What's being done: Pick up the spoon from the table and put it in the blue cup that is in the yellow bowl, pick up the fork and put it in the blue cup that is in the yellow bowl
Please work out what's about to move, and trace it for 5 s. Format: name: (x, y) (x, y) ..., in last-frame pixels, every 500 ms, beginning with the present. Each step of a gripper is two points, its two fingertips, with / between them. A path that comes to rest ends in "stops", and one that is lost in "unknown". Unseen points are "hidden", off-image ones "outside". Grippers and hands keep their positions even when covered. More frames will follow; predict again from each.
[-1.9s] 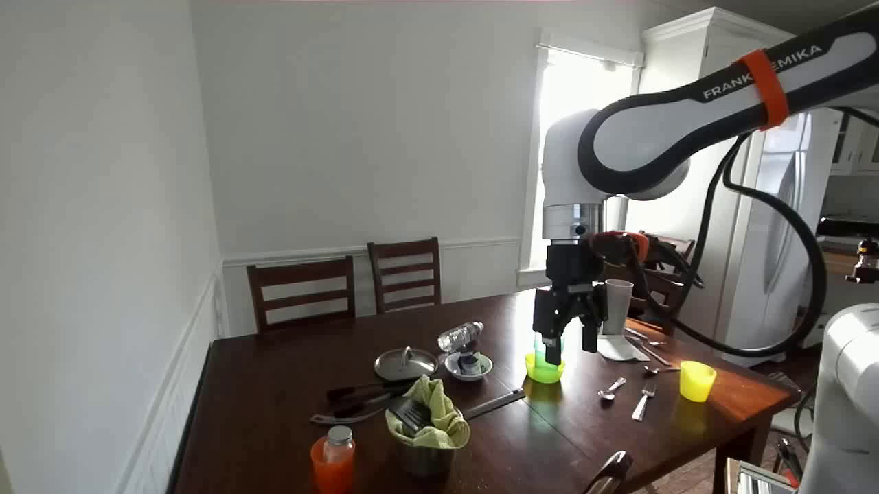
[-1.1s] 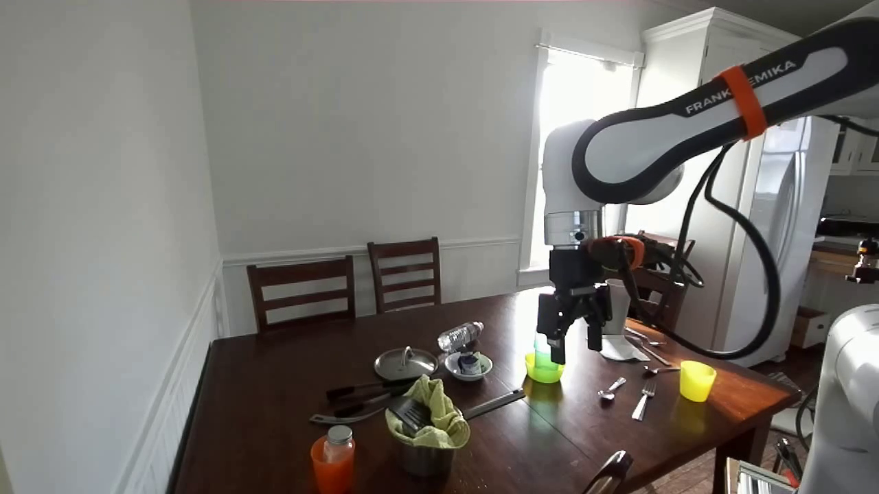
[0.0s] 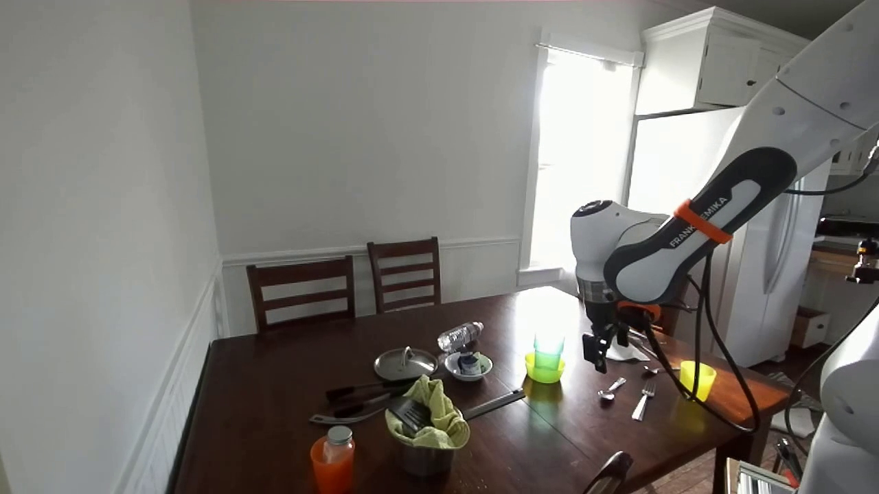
gripper: (621, 345)/(600, 369) (623, 347)/(603, 371) (643, 346)/(624, 374) (638, 357)/(619, 381) (635, 361)/(616, 385) (635, 374)/(619, 400) (623, 378)/(608, 406) (619, 379)/(605, 408) (616, 378)/(604, 407) (613, 380)/(603, 405) (609, 388)/(604, 399)

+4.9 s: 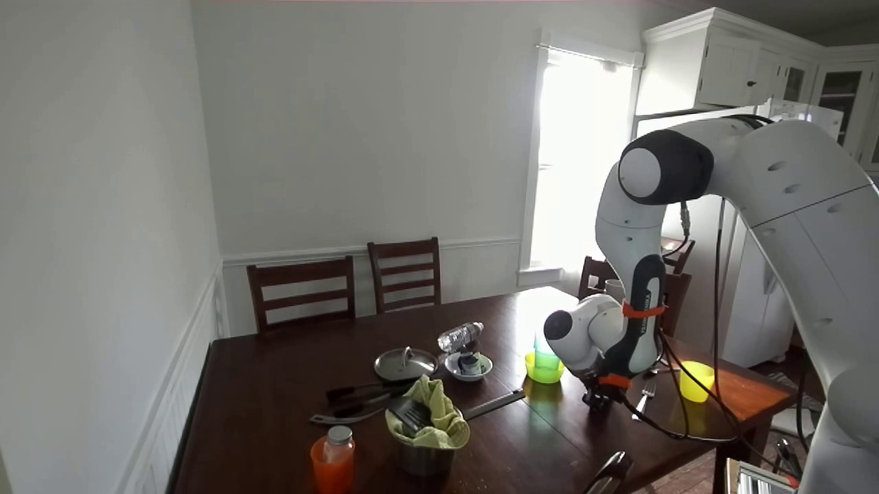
gripper: (610, 385)/(604, 400) (608, 391)/(607, 394) (607, 381)/(606, 384) (604, 358)/(603, 361) (617, 353)/(611, 362) (628, 351)/(613, 365) (640, 355)/(610, 364) (634, 364)/(602, 364) (629, 368)/(597, 365) (621, 376)/(600, 373) (613, 374)/(609, 373)

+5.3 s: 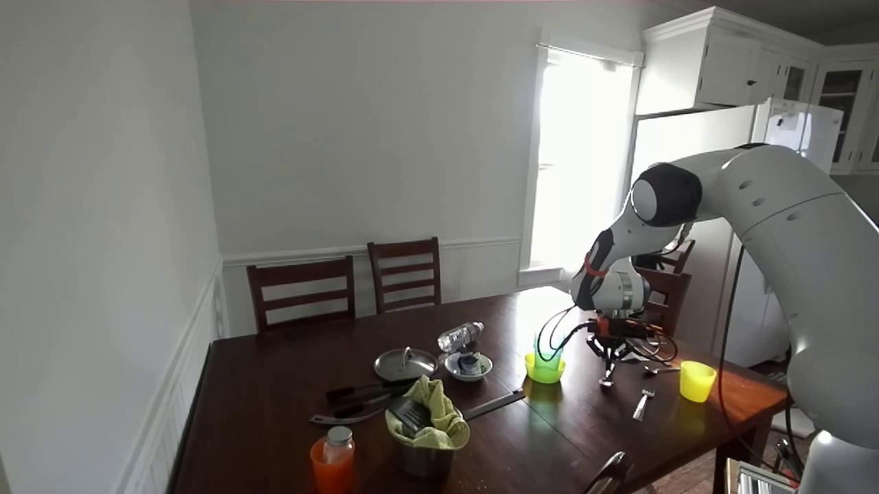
metal spoon: (607, 375) (607, 375) (607, 375) (607, 375) (607, 374) (605, 363) (602, 336) (593, 319) (591, 317) hidden hidden
gripper: (609, 369)/(609, 369) (605, 358)/(601, 358) (619, 366)/(598, 365) (622, 374)/(599, 373) (607, 374)/(600, 373) (605, 366)/(602, 366) (603, 334)/(600, 334) (587, 314)/(584, 314) (578, 303)/(575, 303) (554, 299)/(551, 299) (551, 310)/(548, 310)

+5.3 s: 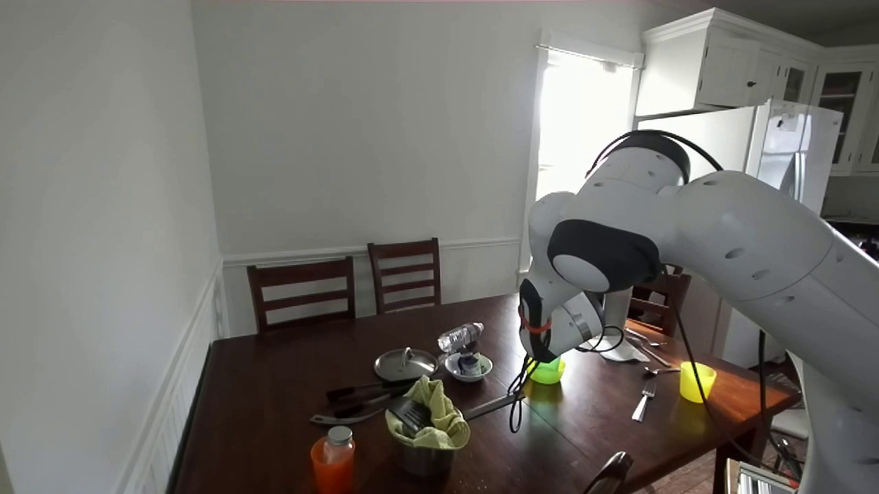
metal fork: (643, 403) (643, 403) (643, 403) (643, 403) (643, 403) (643, 403) (643, 403) (643, 403) (638, 401) (627, 395) (623, 393)
gripper: (551, 316)/(548, 316) (555, 318)/(540, 320) (566, 308)/(536, 312) (601, 309)/(569, 313) (634, 335)/(599, 338) (644, 360)/(608, 358) (654, 382)/(617, 377) (656, 397)/(619, 391) (643, 399)/(622, 395) (628, 388)/(625, 387) (621, 367)/(621, 367)

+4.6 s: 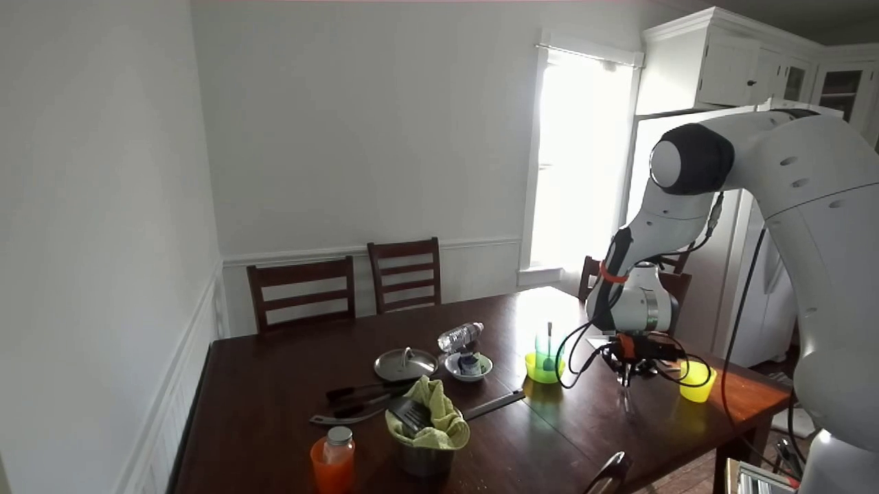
metal fork: (625, 394) (622, 393) (619, 392) (619, 392) (618, 385) (615, 365) (612, 345) (610, 335) hidden hidden hidden
gripper: (626, 384)/(624, 383) (621, 365)/(621, 365) (631, 371)/(614, 371) (640, 383)/(611, 384) (629, 387)/(618, 386) (621, 381)/(620, 381) (611, 349)/(610, 349) (597, 301)/(596, 301) (563, 277)/(561, 277) (556, 284)/(555, 285) (551, 295)/(550, 295)

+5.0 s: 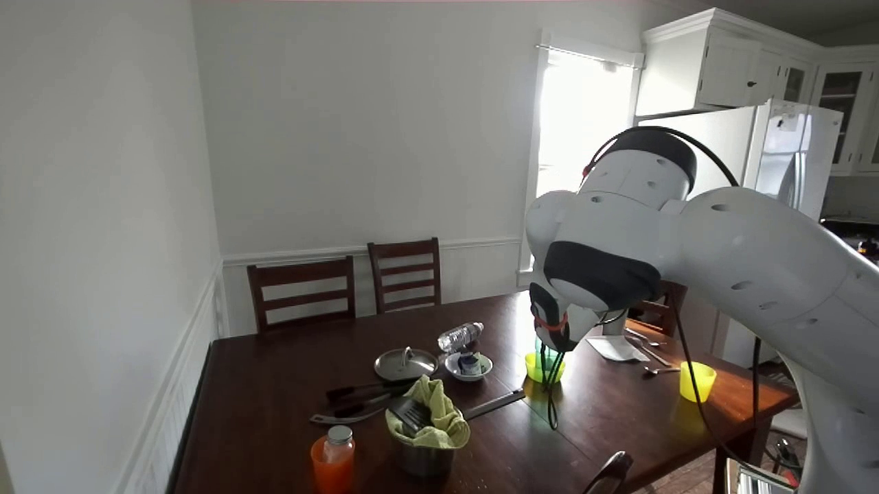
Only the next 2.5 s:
gripper: (551, 295)/(550, 295) (548, 304)/(547, 304) (550, 307)/(538, 312) (553, 298)/(527, 308) (568, 287)/(540, 295) (585, 286)/(555, 291)

